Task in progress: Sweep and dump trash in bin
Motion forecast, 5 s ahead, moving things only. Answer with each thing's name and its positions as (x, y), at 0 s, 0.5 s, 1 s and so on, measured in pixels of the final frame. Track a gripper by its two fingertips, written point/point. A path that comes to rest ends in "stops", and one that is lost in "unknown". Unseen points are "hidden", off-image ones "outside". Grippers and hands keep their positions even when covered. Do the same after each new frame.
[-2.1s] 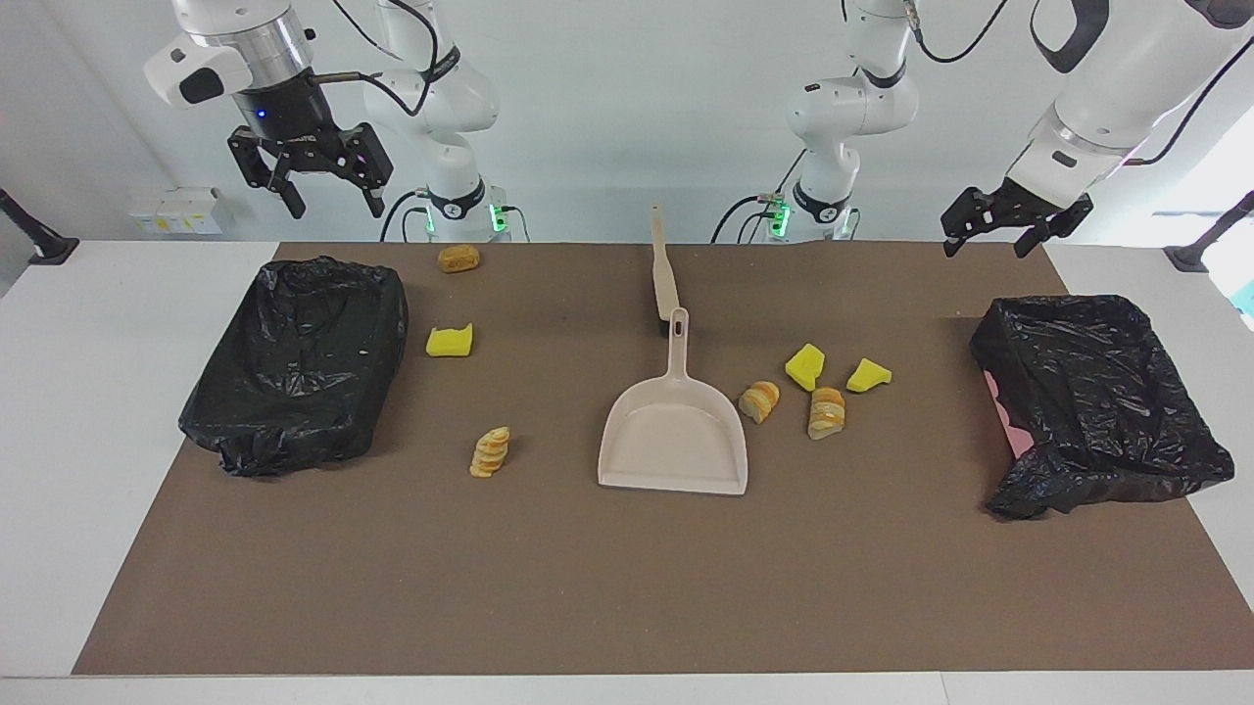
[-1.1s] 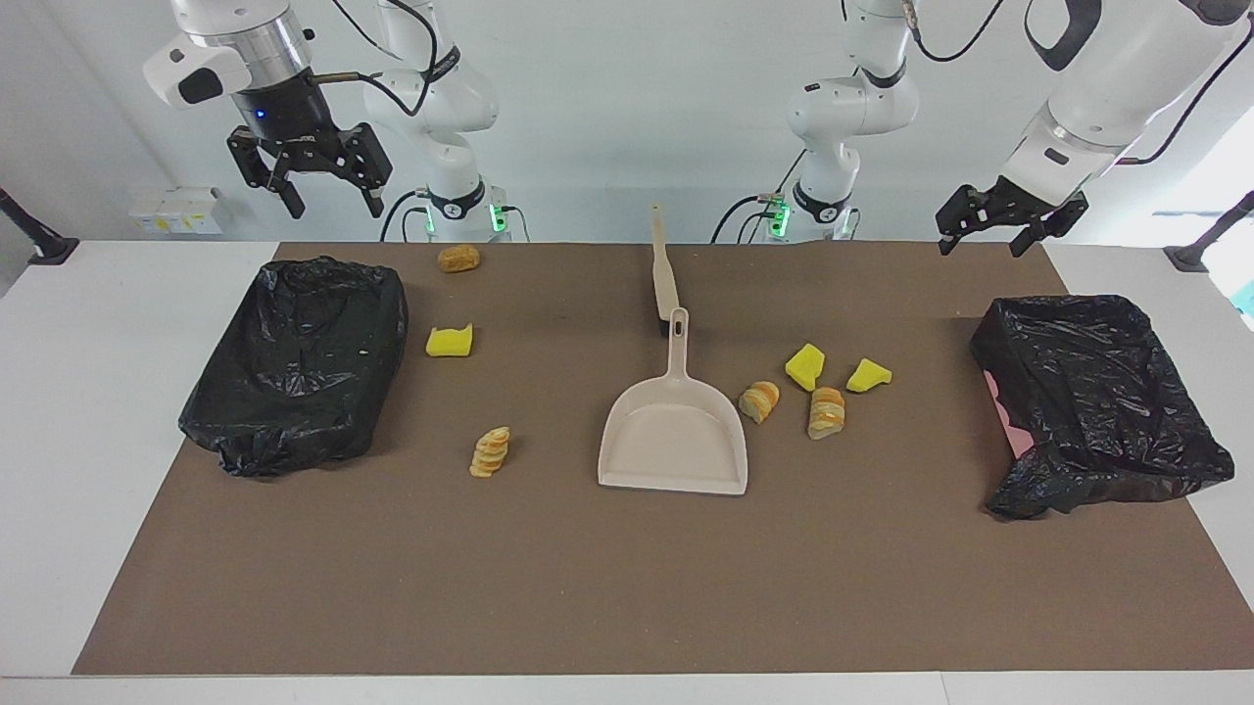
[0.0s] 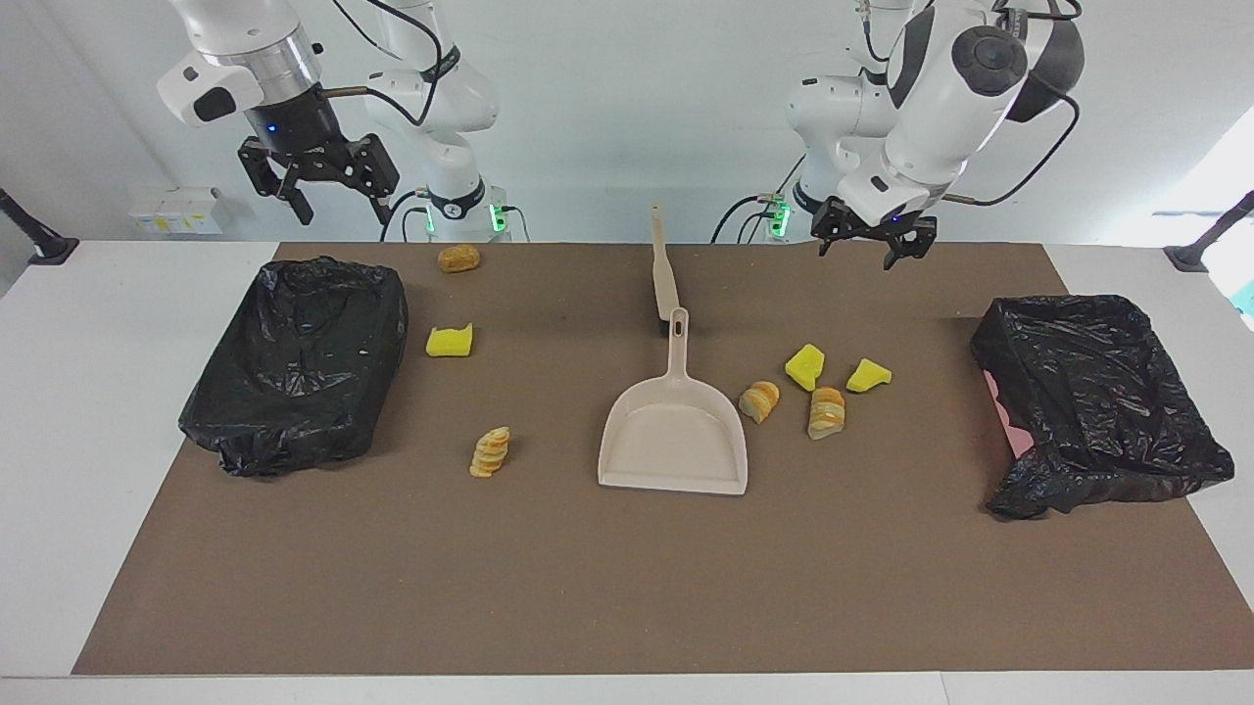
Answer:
beige dustpan: (674, 425) (674, 425) (674, 425) (674, 425) (674, 425) (673, 425) (666, 425) (624, 426) (629, 414) (616, 405) (616, 401)
beige hand brush: (662, 272) (662, 272) (662, 272) hidden hidden hidden hidden (663, 276) (714, 297) (828, 328) (903, 346)
robot's left gripper: (824, 252)/(883, 264) (754, 253)/(806, 269) (697, 258)/(743, 273) (648, 245)/(692, 256) (642, 243)/(685, 252) (639, 240)/(681, 248) (642, 241)/(674, 247) (657, 243)/(669, 245) (700, 258)/(714, 257) (811, 290)/(824, 288) (893, 306)/(907, 304)
robot's right gripper: (313, 220)/(384, 220) (398, 252)/(468, 250) (547, 313)/(610, 315) (620, 337)/(678, 337) (656, 364)/(709, 362) (657, 365)/(698, 364) (665, 361)/(683, 362) (584, 357)/(602, 352) (561, 366)/(574, 354) (533, 382)/(541, 367) (549, 390)/(552, 374)

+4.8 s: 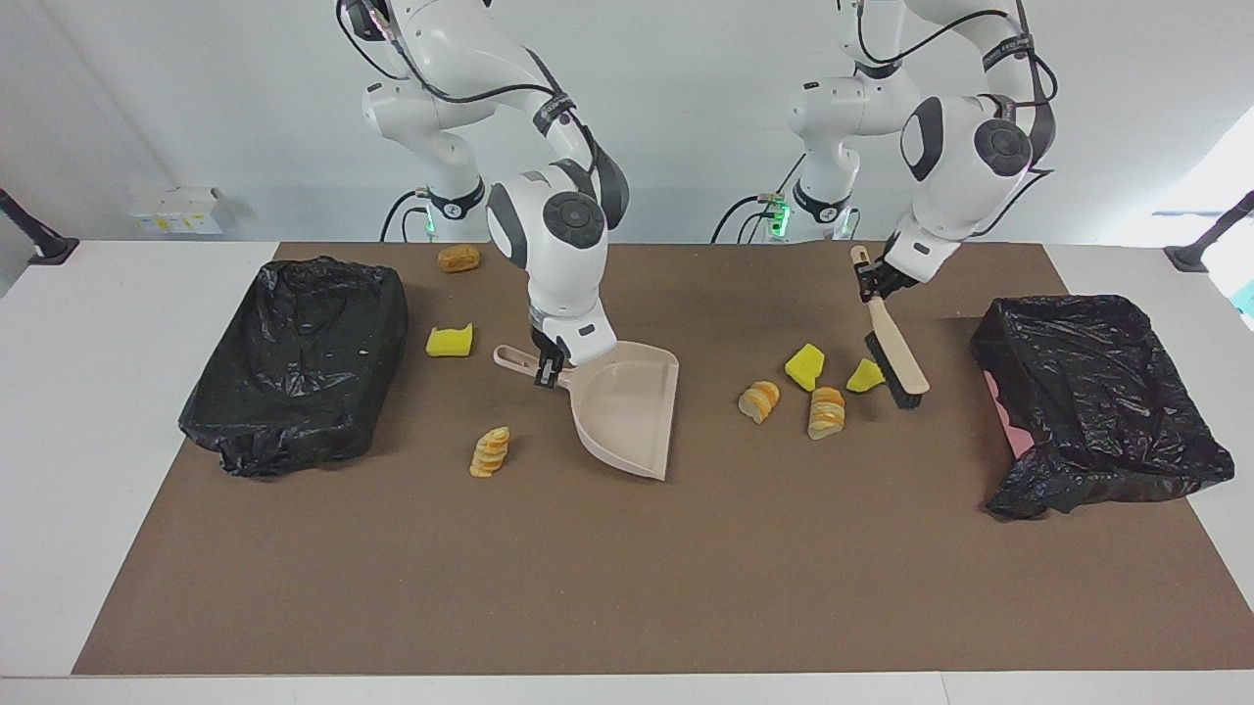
beige hand brush: (890, 339) (918, 354) (866, 354) (818, 365) (745, 371) (675, 352) (707, 335) (744, 307) (761, 298) (730, 326) (675, 338)
small striped bread roll: (758, 400) (758, 400) (758, 400) (748, 399) (684, 387) (603, 381) (601, 387) (600, 390) stops
long striped bread roll: (827, 411) (827, 411) (825, 412) (798, 417) (719, 413) (629, 403) (620, 415) (615, 421) stops
yellow sponge piece: (805, 364) (805, 364) (802, 364) (772, 358) (750, 351) (749, 351) (749, 351) (749, 351) (742, 354) (714, 370) (657, 372)
yellow sponge piece: (868, 374) (868, 374) (840, 376) (787, 379) (715, 371) (636, 359) (628, 364) (625, 366) (625, 366) (625, 366) (611, 367)
robot's left gripper: (865, 299)/(879, 297) (896, 319)/(909, 317) (840, 320)/(853, 316) (792, 334)/(805, 331) (730, 333)/(744, 332) (645, 310)/(659, 312) (675, 301)/(688, 301) (720, 269)/(733, 265) (737, 262)/(748, 254) (707, 295)/(717, 289) (666, 301)/(679, 301)

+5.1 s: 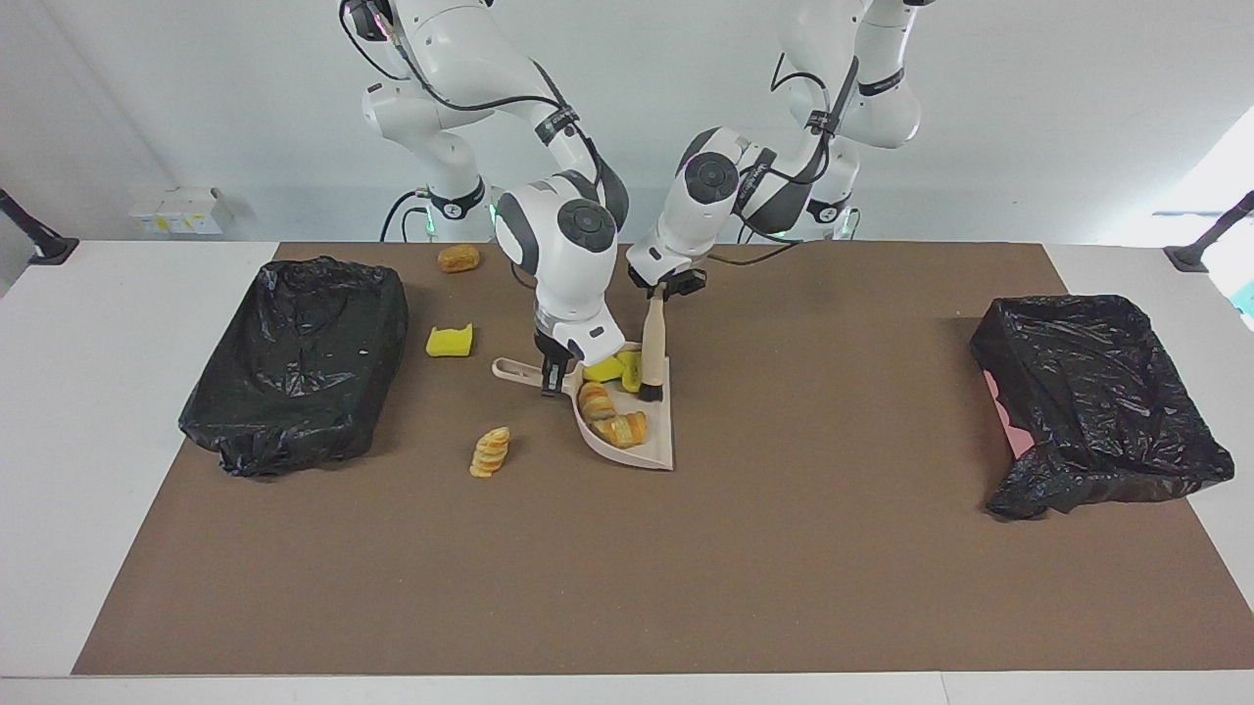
beige dustpan: (615, 400) (583, 410) (555, 409) (470, 382) (355, 322) (286, 303) (242, 289) (222, 275) (216, 268) (214, 274) (215, 280)
beige hand brush: (652, 337) (673, 341) (709, 328) (684, 298) stops
small striped bread roll: (596, 401) (567, 421) (537, 421) (451, 393) (336, 332) (269, 312) (273, 307) (326, 305) (363, 298) stops
long striped bread roll: (623, 429) (597, 447) (569, 446) (484, 421) (369, 357) (304, 339) (296, 339) (312, 360) (308, 384) stops
yellow sponge piece: (633, 368) (611, 378) (585, 377) (508, 349) (400, 288) (338, 277) (313, 275) (326, 275) (349, 274) stops
yellow sponge piece: (604, 368) (573, 384) (545, 382) (465, 355) (353, 296) (288, 277) (260, 268) (260, 266) (266, 271) (265, 293) (268, 332)
robot's left gripper: (651, 297)/(664, 299) (672, 305)/(686, 307) (692, 288)/(706, 286) (664, 265)/(677, 263) (663, 268)/(683, 265) (681, 293)/(726, 285) (760, 330)/(810, 326) (850, 346)/(908, 350) (924, 334)/(987, 337) (952, 299)/(1015, 297) (950, 292)/(1014, 292)
robot's right gripper: (548, 394)/(550, 379) (519, 398)/(523, 383) (484, 399)/(489, 383) (389, 365)/(397, 349) (271, 305)/(279, 289) (194, 281)/(203, 266) (145, 250)/(156, 236) (148, 220)/(159, 208) (140, 214)/(149, 201) (143, 210)/(155, 202) (154, 222)/(162, 211)

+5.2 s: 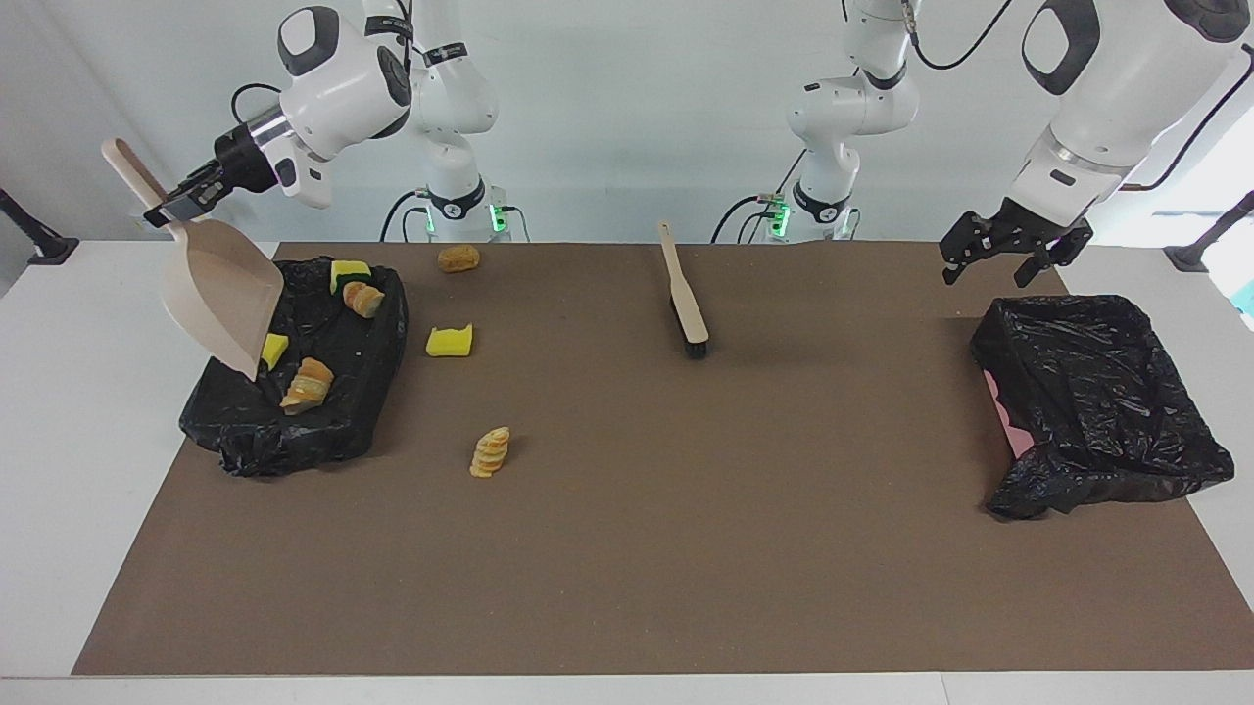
beige dustpan: (216, 282) (282, 316) (376, 356) (526, 391) (641, 437) (689, 474) (704, 481) stops
robot's left gripper: (953, 278)/(1020, 280) (956, 267)/(1026, 272) (960, 266)/(1030, 270) (960, 265)/(1030, 270) (961, 265)/(1030, 270) (961, 265)/(1030, 270) (961, 265)/(1030, 270) (961, 265)/(1030, 270) (965, 262)/(1035, 267) (926, 260)/(997, 269) (830, 290)/(897, 308)
robot's right gripper: (152, 219)/(161, 209) (198, 244)/(212, 233) (302, 290)/(321, 281) (495, 316)/(514, 311) (620, 358)/(639, 357) (676, 410)/(695, 410) (685, 405)/(710, 405) (654, 384)/(710, 384) (629, 274)/(688, 273) (630, 233)/(681, 228) (645, 251)/(690, 243)

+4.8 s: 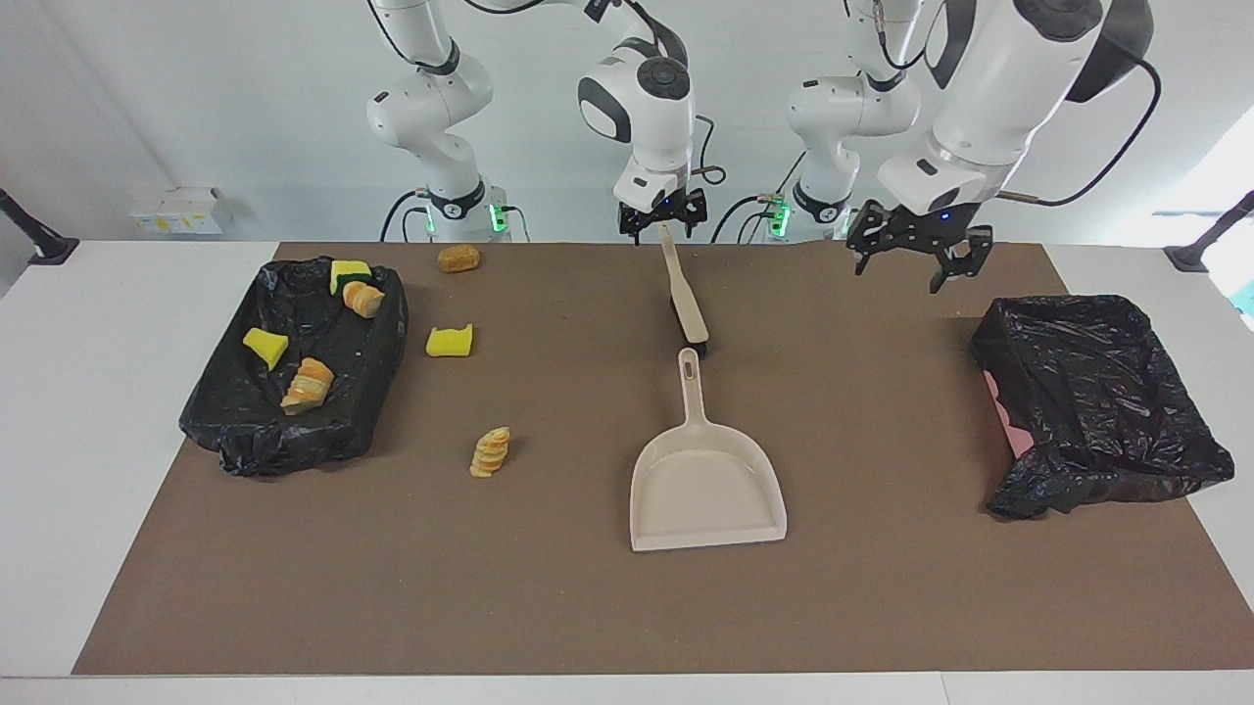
beige dustpan: (705, 480) (705, 480) (705, 480) (705, 480) (705, 480) (698, 476) (717, 489) (749, 455) (747, 406) (726, 352) (710, 336)
beige hand brush: (684, 298) (684, 298) (684, 298) (684, 295) (647, 268) (556, 247) (489, 241) (466, 225) (467, 219) (479, 219) (486, 225)
robot's left gripper: (859, 273)/(928, 289) (786, 328)/(850, 347) (724, 374)/(783, 388) (695, 388)/(752, 395) (678, 396)/(731, 398) (689, 398)/(707, 399) (715, 404)/(733, 406) (795, 383)/(813, 392) (819, 344)/(830, 359) (807, 326)/(813, 341) (780, 313)/(782, 327)
robot's right gripper: (640, 243)/(687, 236) (649, 256)/(690, 248) (654, 254)/(684, 248) (664, 253)/(676, 250) (634, 217)/(647, 216) (559, 194)/(572, 197) (512, 188)/(524, 195) (491, 171)/(501, 179) (503, 175)/(513, 184) (519, 180)/(528, 188) (523, 187)/(531, 196)

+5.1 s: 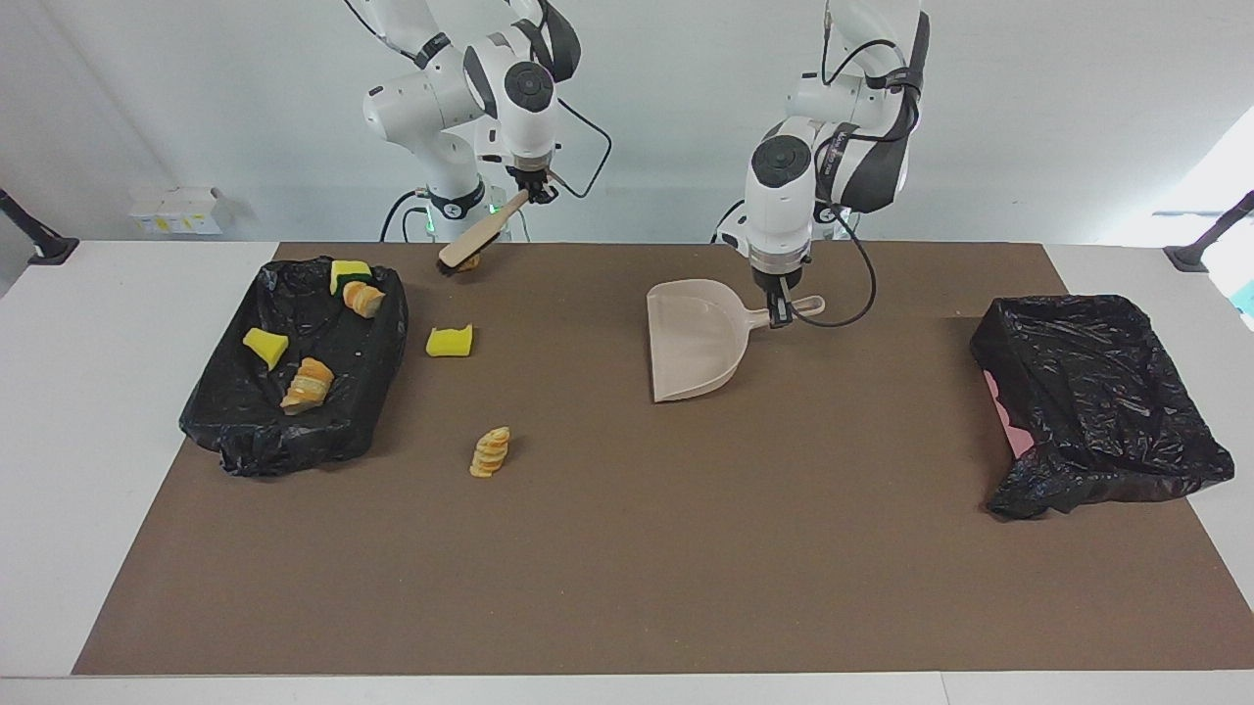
beige hand brush: (488, 227) (492, 243) (487, 225) (486, 211) (483, 201) (478, 197) (470, 203) (462, 208) (454, 216) (452, 229) (458, 237)
robot's right gripper: (525, 191)/(534, 200) (525, 201)/(535, 209) (517, 184)/(526, 192) (525, 168)/(534, 177) (518, 161)/(527, 169) (515, 154)/(524, 162) (500, 159)/(509, 166) (491, 162)/(500, 169) (482, 167)/(491, 173) (482, 182)/(491, 188) (501, 193)/(511, 201)

